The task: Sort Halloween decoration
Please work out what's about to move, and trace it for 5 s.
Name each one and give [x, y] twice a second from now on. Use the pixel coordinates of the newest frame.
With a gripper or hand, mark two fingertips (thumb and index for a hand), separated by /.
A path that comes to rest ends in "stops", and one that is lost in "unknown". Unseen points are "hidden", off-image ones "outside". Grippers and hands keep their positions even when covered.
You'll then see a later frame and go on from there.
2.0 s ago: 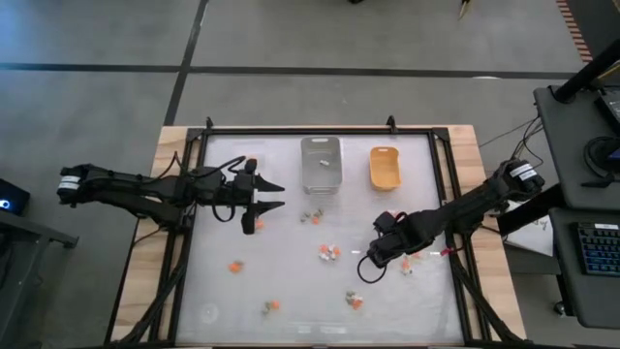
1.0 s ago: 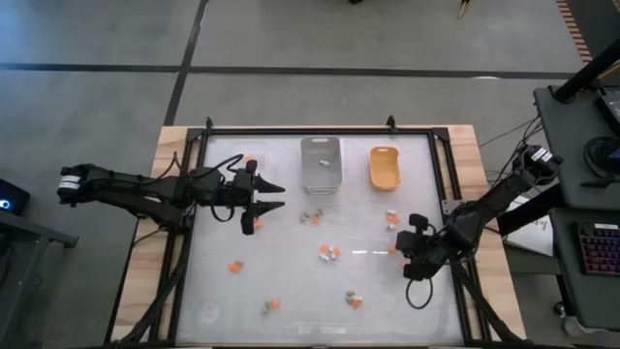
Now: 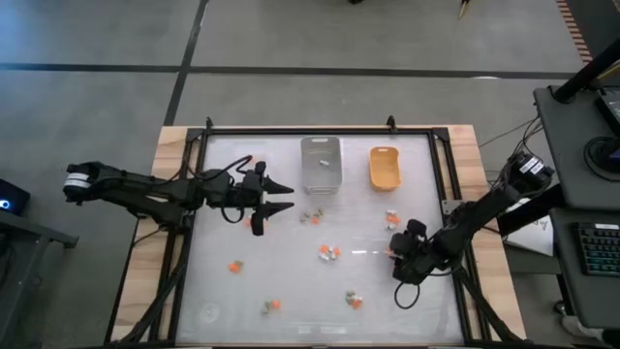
small orange pumpkin: [391, 251] [391, 251] [391, 251] [391, 251] [391, 251] [391, 251] [391, 251] [390, 252] [388, 252] [385, 245] [378, 230]
robot's left gripper: [294, 192]/[294, 203] [294, 192]/[294, 203] [294, 192]/[294, 203] [294, 192]/[294, 204] [294, 193]/[294, 204] [293, 203]/[292, 215] stops
robot's right gripper: [391, 257]/[395, 244] [390, 254]/[392, 248] [391, 252]/[391, 250] [389, 251]/[389, 250] [386, 249]/[386, 247] [385, 247]/[385, 245] [385, 253]/[388, 240] [385, 256]/[388, 245] [386, 253]/[387, 249] [383, 248]/[384, 246] [380, 239]/[381, 238]

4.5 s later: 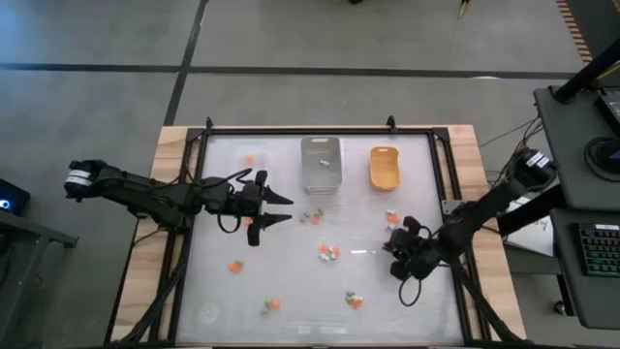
small orange pumpkin: [385, 245] [378, 230] [377, 231] hidden hidden hidden hidden [383, 244] stops
robot's left gripper: [293, 204]/[292, 216] [293, 204]/[292, 216] [293, 204]/[292, 216] [293, 204]/[292, 216] [293, 204]/[292, 216] [293, 204]/[292, 216] [298, 205]/[297, 217] [324, 213]/[324, 225] [353, 223]/[353, 234] [365, 229]/[365, 240] [367, 232]/[366, 243]
robot's right gripper: [383, 248]/[384, 246] [380, 239]/[381, 238] [377, 234]/[378, 234] [379, 233]/[380, 232] [378, 234]/[379, 234] [382, 248]/[383, 248] [384, 254]/[384, 253] [385, 249]/[385, 246] [387, 251]/[387, 245] stops

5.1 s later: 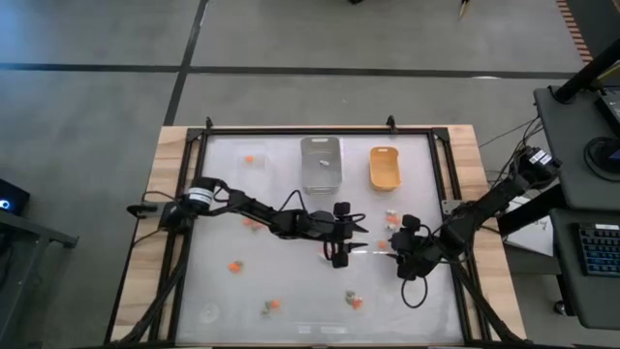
human hand: outside outside outside outside [499, 53]/[505, 60] [422, 44]/[428, 51] [275, 28]/[280, 37] [209, 29]/[215, 36] [144, 30]/[150, 36] [75, 30]/[82, 36] outside
robot's left gripper: [368, 233]/[368, 244] [372, 237]/[372, 247] [377, 238]/[377, 249] [378, 238]/[377, 248] [380, 241]/[380, 251] [380, 241]/[380, 251] [380, 241]/[380, 251] [380, 241]/[380, 251] [381, 239]/[380, 250] [367, 241]/[368, 251] [374, 242]/[375, 251]

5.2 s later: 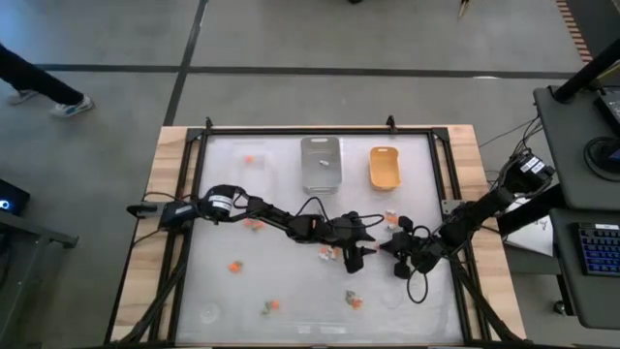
small orange pumpkin: [377, 247] [376, 247] [376, 247] [376, 247] hidden hidden hidden hidden hidden hidden [242, 166]
robot's left gripper: [375, 240]/[376, 250] [377, 244]/[378, 253] [376, 248]/[376, 249] [377, 247]/[377, 247] [358, 235]/[358, 235] [274, 175]/[274, 175] [247, 154]/[247, 154] [242, 149]/[246, 153] [269, 158]/[273, 164] [273, 185]/[274, 193] [271, 185]/[272, 192]
robot's right gripper: [381, 247]/[381, 247] [379, 248]/[379, 248] [379, 248]/[379, 248] [379, 252]/[380, 244] [376, 244]/[379, 233] [372, 220]/[377, 209] [368, 211]/[375, 202] [366, 210]/[373, 201] [352, 215]/[358, 209] [389, 231]/[394, 225] [392, 234]/[392, 227]

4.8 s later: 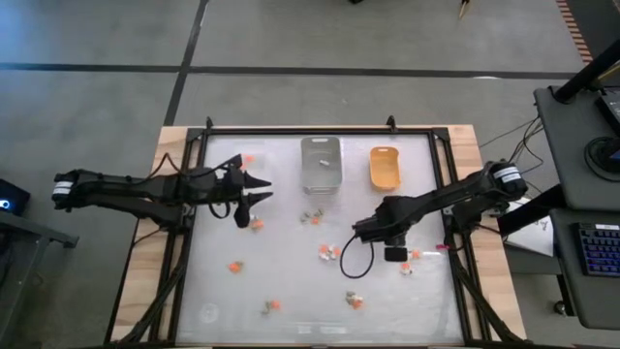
robot's left gripper: [271, 185]/[272, 192] [271, 184]/[273, 192] [274, 185]/[276, 193] [275, 185]/[276, 192] [275, 184]/[277, 192] [277, 183]/[279, 191] [276, 186]/[278, 193] [266, 198]/[269, 203] [236, 234]/[240, 239] [231, 254]/[238, 262] [230, 262]/[238, 271]
robot's right gripper: [394, 236]/[394, 228] [393, 231]/[393, 225] [389, 230]/[389, 226] [387, 229]/[387, 229] [359, 224]/[359, 224] [326, 166]/[326, 166] [316, 160]/[316, 160] [317, 174]/[317, 174] [317, 177]/[317, 177] [317, 177]/[317, 177] [316, 183]/[316, 183]

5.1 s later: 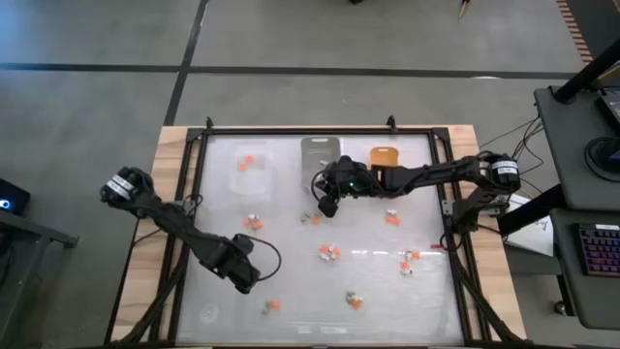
robot's left gripper: [230, 263]/[238, 272] [233, 267]/[240, 274] [235, 268]/[242, 275] [236, 268]/[242, 275] [237, 269]/[241, 273] [239, 270]/[239, 271] [240, 271]/[240, 271] [243, 271]/[243, 271] [252, 257]/[252, 257] [258, 197]/[258, 197] [249, 156]/[249, 156]
robot's right gripper: [315, 185]/[315, 185] [315, 186]/[315, 185] [315, 188]/[315, 188] [315, 188]/[315, 188] [315, 188]/[315, 188] [315, 188]/[315, 188] [315, 188]/[315, 188] [315, 188]/[315, 188] [321, 186]/[321, 186] [323, 190]/[323, 190] [329, 193]/[329, 193]

